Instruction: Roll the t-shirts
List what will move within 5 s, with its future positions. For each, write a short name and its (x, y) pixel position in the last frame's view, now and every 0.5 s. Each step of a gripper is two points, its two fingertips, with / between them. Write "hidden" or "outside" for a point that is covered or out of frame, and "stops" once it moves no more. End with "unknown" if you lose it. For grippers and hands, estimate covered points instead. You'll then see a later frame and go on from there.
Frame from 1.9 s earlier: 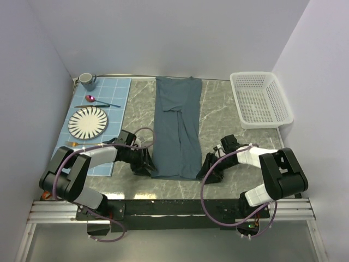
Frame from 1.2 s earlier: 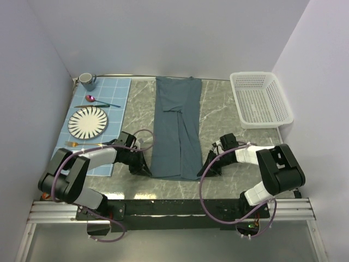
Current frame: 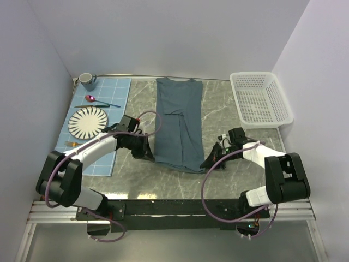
robot's left gripper: (154, 159)/(154, 159) (155, 151)/(155, 151) (155, 147)/(155, 147) (145, 142)/(152, 140) (156, 152)/(156, 152) (159, 153)/(159, 153) (156, 147)/(161, 148) (162, 155)/(163, 163) (161, 159)/(162, 167) (161, 154)/(162, 162) (160, 155)/(160, 164)
robot's right gripper: (200, 167)/(200, 167) (199, 154)/(199, 154) (200, 150)/(200, 150) (199, 144)/(204, 149) (197, 139)/(197, 139) (192, 153)/(192, 153) (197, 157)/(197, 157) (195, 152)/(195, 152) (195, 154)/(195, 154) (195, 143)/(195, 142) (201, 161)/(201, 151)

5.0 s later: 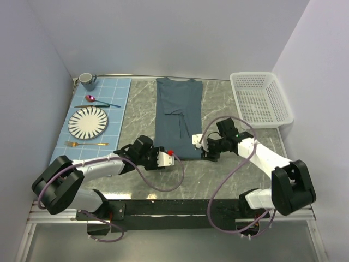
blue t-shirt: (179, 120) (179, 120) (179, 120) (179, 120) (181, 126) stops
robot's left gripper: (160, 155)/(160, 164) (161, 153)/(161, 161) (162, 155)/(162, 160) (162, 157)/(162, 157) (163, 162)/(163, 162) (165, 153)/(165, 153) (164, 149)/(164, 149) (165, 146)/(165, 147) (164, 150)/(164, 150) stops
robot's right gripper: (201, 160)/(201, 150) (200, 165)/(197, 153) (198, 160)/(196, 152) (199, 156)/(199, 155) (203, 164)/(203, 164) (205, 158)/(205, 157) (203, 151)/(203, 151) (210, 155)/(213, 148) (196, 166)/(196, 152) (194, 161)/(192, 149) (190, 154)/(188, 145)

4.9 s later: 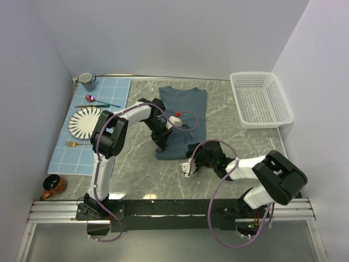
robot's left gripper: (165, 150)/(165, 150) (164, 147)/(165, 149) (159, 144)/(162, 156) (169, 148)/(170, 160) (172, 155)/(171, 162) (171, 150)/(171, 151) (173, 153)/(173, 153) (174, 151)/(174, 151) (173, 149)/(173, 150) stops
robot's right gripper: (190, 155)/(188, 146) (191, 152)/(190, 149) (192, 155)/(191, 154) (192, 155)/(191, 153) (192, 154)/(191, 152) (191, 151)/(191, 149) (194, 156)/(194, 155) (195, 155)/(195, 155) (195, 152)/(195, 152) (210, 147)/(212, 144) (201, 167)/(201, 153)

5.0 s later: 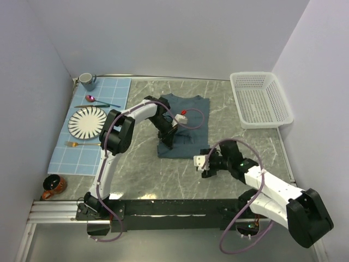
robot's left gripper: (172, 149)/(172, 149) (172, 149)/(172, 149) (172, 149)/(173, 149) (169, 144)/(171, 148) (163, 134)/(167, 145) (172, 140)/(174, 151) (175, 138)/(175, 139) (173, 145)/(173, 145) (169, 147)/(170, 148) stops
robot's right gripper: (200, 168)/(200, 154) (195, 164)/(193, 152) (192, 153)/(190, 146) (189, 147)/(189, 145) (191, 142)/(191, 140) (193, 145)/(193, 144) (195, 141)/(195, 139) (195, 152)/(194, 150) (190, 149)/(190, 148) (190, 151)/(190, 151) (195, 148)/(196, 150)

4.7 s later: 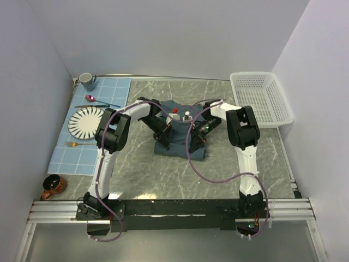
blue t-shirt: (182, 130) (183, 130) (183, 132) (183, 136) (183, 138) stops
white plastic basket: (261, 99) (257, 99) (248, 100) (242, 101) (243, 102) (249, 102) (254, 102) stops
robot's left gripper: (169, 149)/(169, 149) (169, 149)/(169, 149) (171, 156)/(171, 156) (171, 160)/(171, 160) (171, 160)/(171, 160) (171, 160)/(171, 160) (171, 159)/(172, 159) (172, 160)/(172, 160) stops
robot's right gripper: (190, 152)/(190, 152) (204, 144)/(208, 144) (200, 165)/(204, 147) (194, 139)/(202, 123) (200, 103)/(200, 103) (223, 105)/(223, 105) (199, 126)/(212, 112) (200, 170)/(200, 153) (197, 174)/(193, 161) (193, 165)/(190, 155) (191, 159)/(191, 158)

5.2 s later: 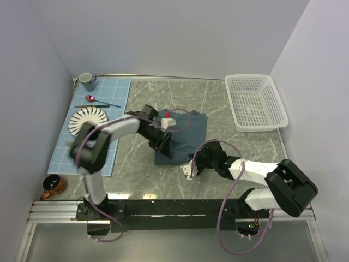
blue t-shirt: (181, 139) (181, 139) (182, 140) (182, 140) (182, 141) stops
robot's left gripper: (165, 154)/(170, 157) (162, 154)/(166, 167) (171, 155)/(172, 169) (172, 161)/(172, 162) (167, 159)/(167, 159) (173, 161)/(173, 161) (171, 160)/(171, 160) (173, 156)/(173, 156) (172, 157)/(172, 157) (172, 157)/(172, 157) (165, 149)/(169, 155)
robot's right gripper: (189, 157)/(189, 157) (191, 161)/(191, 160) (191, 161)/(191, 160) (191, 161)/(190, 160) (188, 162)/(188, 161) (193, 165)/(193, 165) (192, 162)/(193, 161) (201, 153)/(205, 145) (196, 175)/(196, 160) (193, 162)/(192, 154) (189, 157)/(189, 155)

